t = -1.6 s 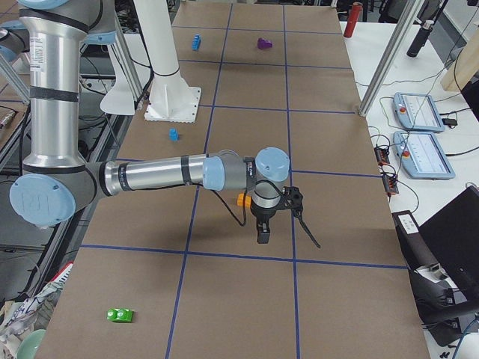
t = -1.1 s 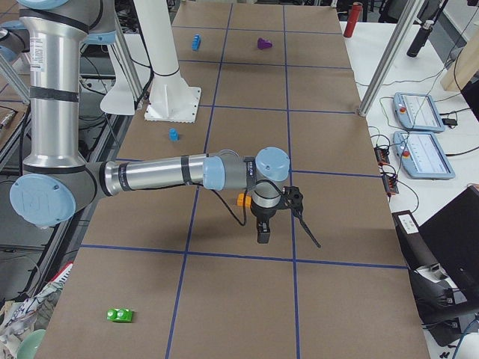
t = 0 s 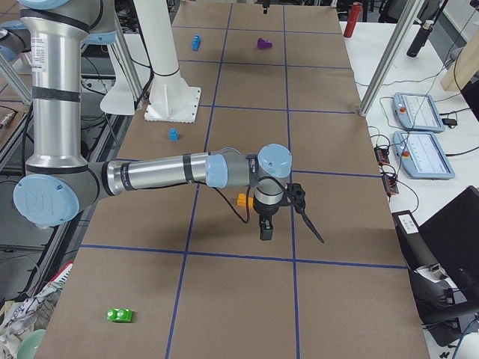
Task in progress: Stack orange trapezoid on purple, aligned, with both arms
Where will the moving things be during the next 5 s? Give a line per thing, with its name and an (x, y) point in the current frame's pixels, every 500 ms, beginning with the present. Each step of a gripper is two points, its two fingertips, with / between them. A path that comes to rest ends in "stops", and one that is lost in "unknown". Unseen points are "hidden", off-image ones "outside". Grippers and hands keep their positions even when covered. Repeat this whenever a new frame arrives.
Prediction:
purple trapezoid block: (264, 44) (264, 44) (264, 44) (265, 46) (266, 49) (266, 62) (259, 78) (252, 94) (248, 102) (247, 103) (245, 105)
robot's left gripper: (267, 10)/(264, 16) (263, 32)/(262, 38) (259, 39)/(259, 46) (259, 43)/(259, 48) (261, 48)/(260, 51) (261, 61)/(260, 63) (255, 79)/(254, 82) (244, 96)/(243, 100) (241, 101)/(240, 105) stops

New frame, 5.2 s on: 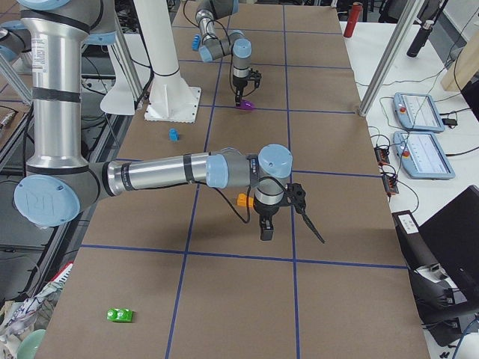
orange trapezoid block: (245, 201) (245, 201) (245, 201) (245, 201) (245, 201) (245, 201) (245, 201) (251, 189) (257, 176) (267, 142) (259, 127)
robot's left gripper: (238, 103)/(237, 107) (238, 100)/(236, 108) (241, 85)/(238, 95) (247, 56)/(242, 64) (261, 26)/(253, 32) (262, 19)/(254, 25) (262, 19)/(254, 24) (262, 19)/(254, 24) (267, 7)/(260, 13) outside outside
robot's right gripper: (260, 214)/(264, 238) (261, 213)/(264, 237) (262, 205)/(264, 228) (264, 190)/(264, 210) (262, 185)/(260, 204) (252, 190)/(252, 208) (247, 194)/(246, 210) (248, 194)/(248, 201) (258, 171)/(258, 178) (267, 139)/(267, 145) (258, 109)/(256, 114)

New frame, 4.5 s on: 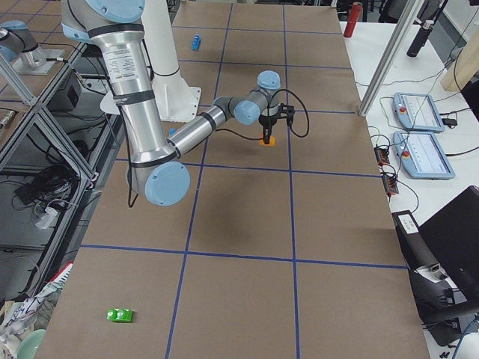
orange trapezoid block: (267, 141) (259, 126) (250, 112) (242, 97) stops
robot's right gripper: (267, 137)/(267, 143) (257, 108)/(256, 113) (247, 96)/(245, 101) (243, 96)/(241, 100) stops

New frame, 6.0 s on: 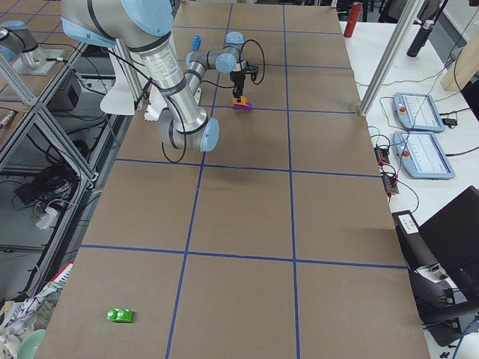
robot's right gripper: (240, 99)/(239, 103) (240, 99)/(239, 103) (244, 93)/(240, 104) (256, 90)/(253, 102) (273, 100)/(271, 114) (277, 138)/(279, 154) (265, 187)/(271, 208) (244, 224)/(248, 250) (237, 230)/(239, 257) (237, 230)/(239, 257) (238, 225)/(240, 252)

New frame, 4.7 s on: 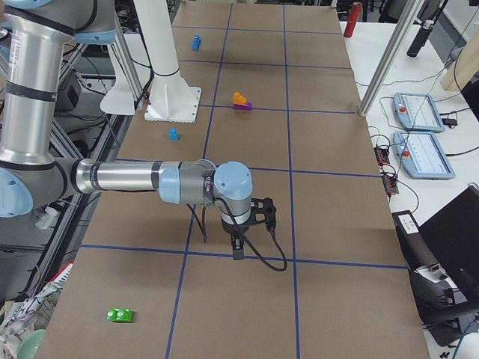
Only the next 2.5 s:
robot's right gripper: (237, 229)/(239, 255) (238, 223)/(240, 250) (240, 221)/(243, 248) (241, 218)/(244, 245) (242, 215)/(245, 242) (242, 214)/(245, 240)

